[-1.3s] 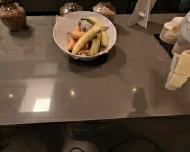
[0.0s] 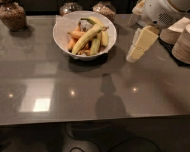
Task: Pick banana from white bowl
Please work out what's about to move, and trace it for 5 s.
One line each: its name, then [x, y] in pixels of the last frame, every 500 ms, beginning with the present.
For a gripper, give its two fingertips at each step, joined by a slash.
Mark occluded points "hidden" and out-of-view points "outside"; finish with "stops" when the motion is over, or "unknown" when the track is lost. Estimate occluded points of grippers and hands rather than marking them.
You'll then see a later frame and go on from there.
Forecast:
robot gripper with cream fingers: [132, 61]/[131, 54] [103, 48]/[103, 43] [92, 44]/[92, 39] [90, 45]/[90, 40] [85, 46]/[85, 40] [80, 47]/[80, 41] [81, 48]/[80, 41] [83, 49]/[83, 41] [85, 49]/[84, 40] [86, 47]/[85, 38] [87, 45]/[86, 37]

